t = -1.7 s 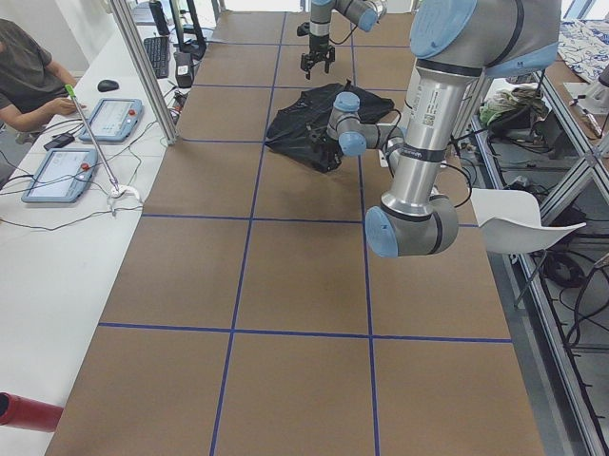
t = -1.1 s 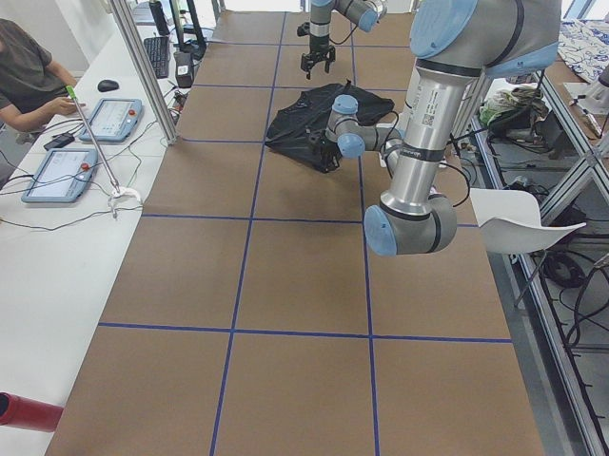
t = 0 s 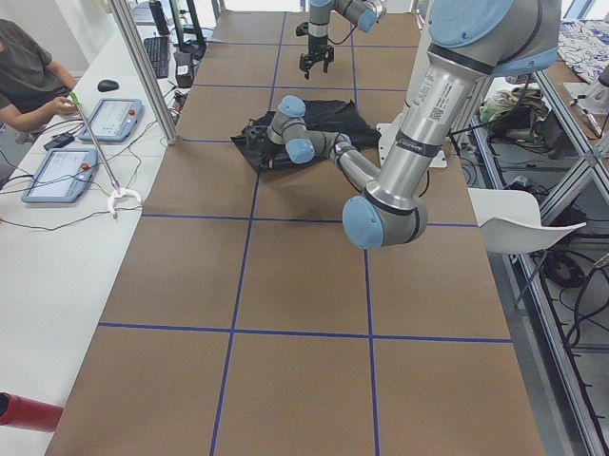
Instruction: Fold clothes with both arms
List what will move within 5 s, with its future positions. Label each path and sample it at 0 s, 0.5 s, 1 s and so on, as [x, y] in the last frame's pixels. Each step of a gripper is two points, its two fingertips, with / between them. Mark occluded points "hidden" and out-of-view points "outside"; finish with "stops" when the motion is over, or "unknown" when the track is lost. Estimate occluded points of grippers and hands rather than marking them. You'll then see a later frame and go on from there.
black T-shirt: [306, 132] [280, 140] [274, 143] [273, 144] [274, 144] [276, 143] stops
robot's left gripper: [245, 166]/[245, 166] [210, 159]/[210, 159] [205, 149]/[206, 136] [236, 158]/[239, 136] [256, 168]/[258, 145] [258, 176]/[260, 153] [259, 179]/[260, 156] [259, 181]/[260, 159] [259, 182]/[260, 159] [259, 180]/[260, 157] [259, 177]/[260, 154]
robot's right gripper: [308, 78]/[325, 72] [307, 78]/[324, 72] [310, 94]/[325, 86] [330, 111]/[334, 98] [341, 119]/[333, 106] [346, 132]/[336, 120] [346, 133]/[339, 126] [344, 132]/[338, 125] [343, 131]/[338, 125] [341, 124]/[341, 124] [350, 116]/[350, 115]

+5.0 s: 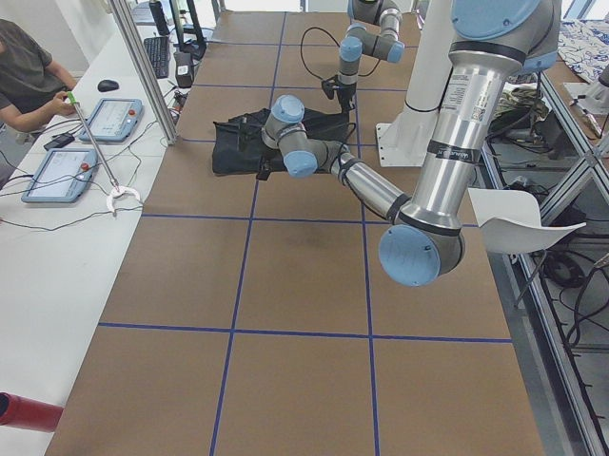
black T-shirt: [281, 142] [286, 141] [291, 140] [295, 139] [295, 139] [295, 139] [296, 138] [298, 137] stops
robot's right gripper: [350, 116]/[350, 115] [361, 114]/[360, 113] [356, 112]/[354, 102] [340, 124]/[337, 111] [338, 121]/[337, 118] [340, 122]/[339, 118] [341, 123]/[340, 118] [339, 119]/[339, 119] [346, 110]/[346, 110] [349, 108]/[349, 108] [347, 111]/[348, 100]

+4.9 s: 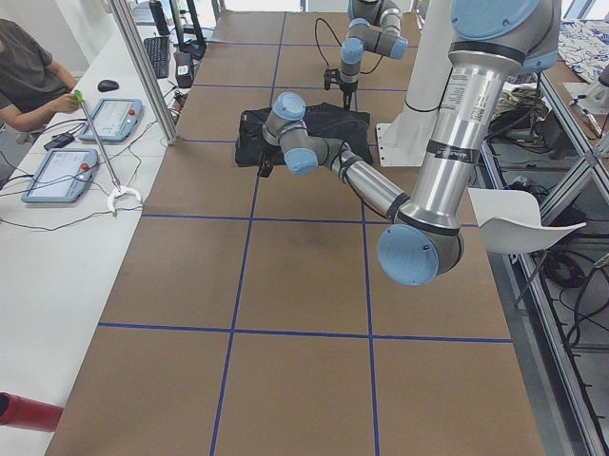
robot's left gripper: [260, 174]/[260, 151] [260, 174]/[260, 150] [260, 173]/[260, 150] [260, 173]/[260, 150] [260, 173]/[260, 150] [260, 173]/[260, 149] [260, 173]/[260, 149] [260, 172]/[261, 149] [262, 170]/[261, 147] [278, 156]/[272, 132] [315, 160]/[307, 138]
robot's right gripper: [347, 110]/[348, 102] [343, 115]/[352, 102] [338, 112]/[353, 106] [339, 111]/[354, 107] [346, 114]/[360, 110] [349, 116]/[363, 111] [351, 116]/[361, 113] [353, 116]/[357, 115] [354, 115]/[354, 115] [355, 111]/[355, 111] [356, 109]/[356, 109]

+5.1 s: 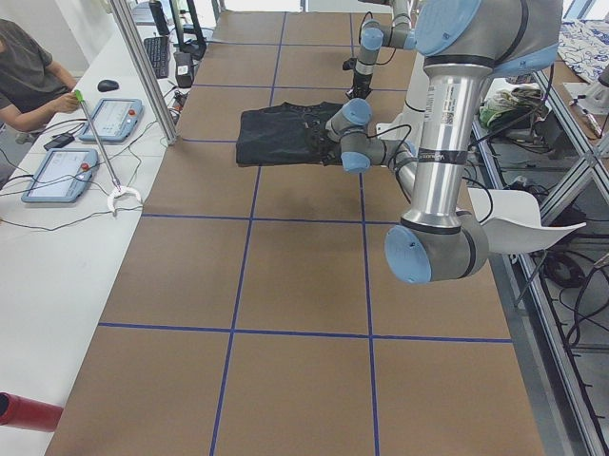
black T-shirt: [303, 135] [303, 135] [303, 135] [303, 135] [303, 135] [303, 134] [303, 133] [301, 132] [289, 132] [278, 131] [269, 131]
robot's left gripper: [328, 162]/[318, 141] [356, 163]/[348, 145] [370, 165]/[363, 150] [370, 163]/[363, 149] [369, 164]/[364, 151] [368, 159]/[367, 157] [367, 149]/[367, 149] [360, 134]/[360, 134] [322, 127]/[322, 126] [278, 129]/[278, 129] [236, 148]/[235, 144]
robot's right gripper: [356, 109]/[356, 109] [356, 109]/[356, 109] [356, 109]/[356, 109] [356, 109]/[356, 109] [356, 109]/[356, 109] [356, 109]/[356, 109] [354, 106]/[354, 106] [346, 96]/[346, 96] [322, 89]/[322, 89] [287, 90]/[288, 90] [254, 99]/[256, 98]

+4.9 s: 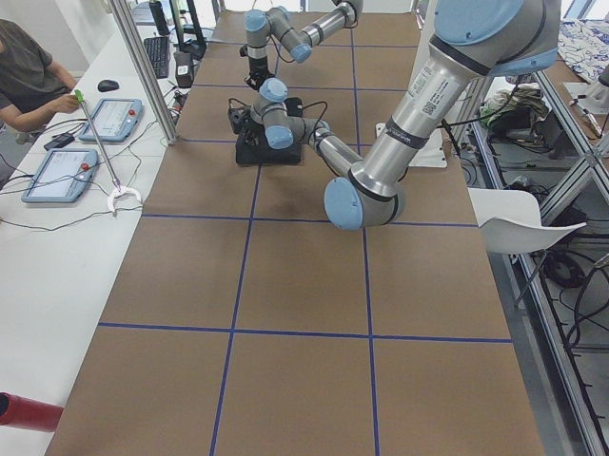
robot's left gripper: [246, 142]/[246, 140] [225, 155]/[222, 140] [224, 150]/[222, 129] [228, 155]/[231, 133] [237, 165]/[241, 143] [239, 169]/[243, 147] [240, 172]/[244, 150] [241, 173]/[245, 151] [242, 175]/[247, 153] [236, 198]/[246, 177] [231, 241]/[248, 220]
robot's right gripper: [262, 96]/[263, 96] [241, 102]/[252, 99] [235, 97]/[251, 92] [249, 110]/[264, 104] [263, 127]/[273, 120] [264, 133]/[264, 133] [248, 138]/[248, 138] [235, 135]/[235, 135] [224, 107]/[224, 107] [255, 71]/[255, 71] [283, 41]/[283, 41]

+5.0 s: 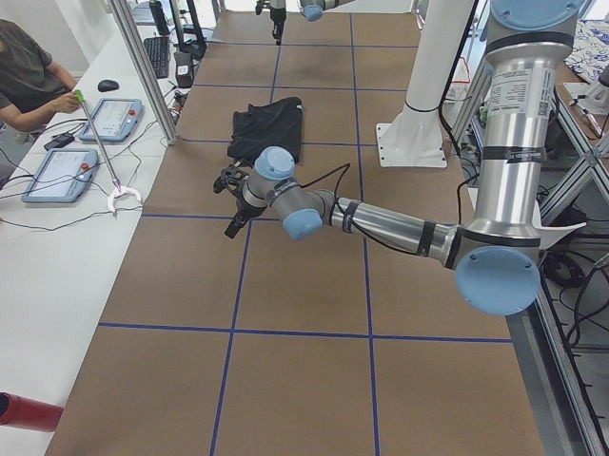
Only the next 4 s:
robot's left gripper: [231, 241]/[248, 220] [238, 284]/[260, 262] [240, 303]/[261, 276] [255, 305]/[272, 276] [259, 304]/[276, 275] [258, 303]/[275, 274] [258, 302]/[275, 273] [257, 295]/[275, 266] [252, 289]/[271, 261]
robot's right gripper: [283, 41]/[283, 41] [300, 22]/[301, 15] [304, 19]/[305, 11] [304, 19]/[305, 11] [306, 20]/[308, 11] [308, 20]/[309, 12] [308, 21]/[309, 13] [306, 16]/[308, 8] [306, 14]/[308, 6]

